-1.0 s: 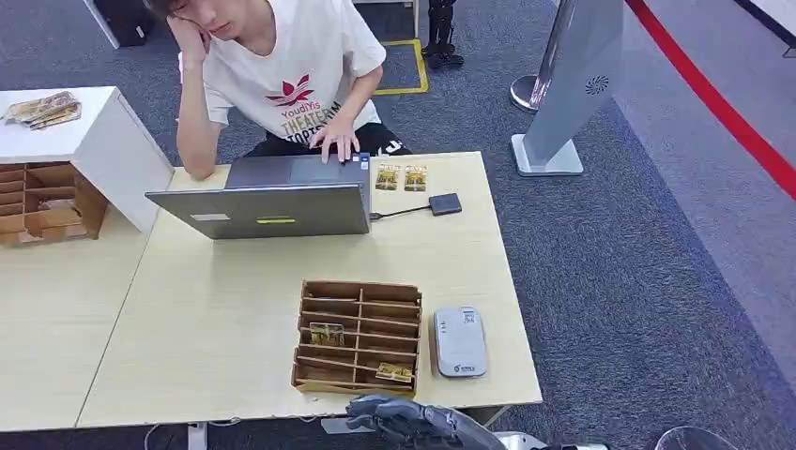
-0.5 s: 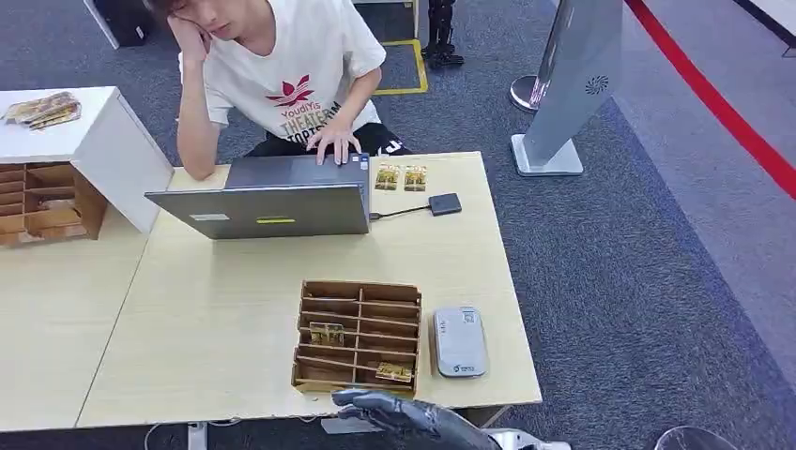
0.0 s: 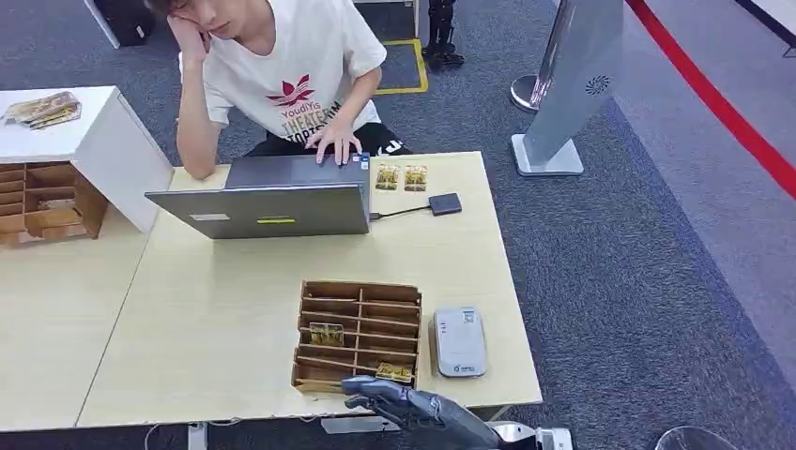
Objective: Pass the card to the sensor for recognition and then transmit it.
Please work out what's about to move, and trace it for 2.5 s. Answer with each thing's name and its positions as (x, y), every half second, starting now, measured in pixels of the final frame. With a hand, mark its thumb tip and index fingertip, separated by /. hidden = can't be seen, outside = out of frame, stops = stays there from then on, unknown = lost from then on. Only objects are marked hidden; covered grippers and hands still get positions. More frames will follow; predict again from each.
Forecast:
robot hand: (372, 419)/(343, 384) (370, 399)/(335, 367) (374, 389)/(341, 356) (376, 388)/(345, 356) (378, 397)/(348, 365) (382, 402)/(353, 370)

